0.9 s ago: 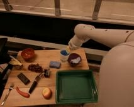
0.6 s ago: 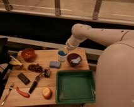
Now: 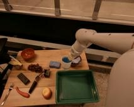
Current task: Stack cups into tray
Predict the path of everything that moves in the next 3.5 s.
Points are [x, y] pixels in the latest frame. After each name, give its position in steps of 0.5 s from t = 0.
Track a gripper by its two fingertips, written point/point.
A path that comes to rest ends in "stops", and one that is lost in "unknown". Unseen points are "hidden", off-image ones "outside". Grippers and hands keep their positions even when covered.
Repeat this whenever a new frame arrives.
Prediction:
white paper cup with blue contents: [66, 62] [68, 71] [67, 72] [69, 77] [70, 78] [71, 78] [71, 77] [72, 77]
robot's right gripper: [70, 60]/[71, 59] [72, 67]/[73, 67] [71, 68]/[72, 67] [73, 74]/[73, 74] [72, 76]/[76, 74] [69, 75]/[79, 71] [69, 74]/[79, 69] [70, 70]/[81, 64]

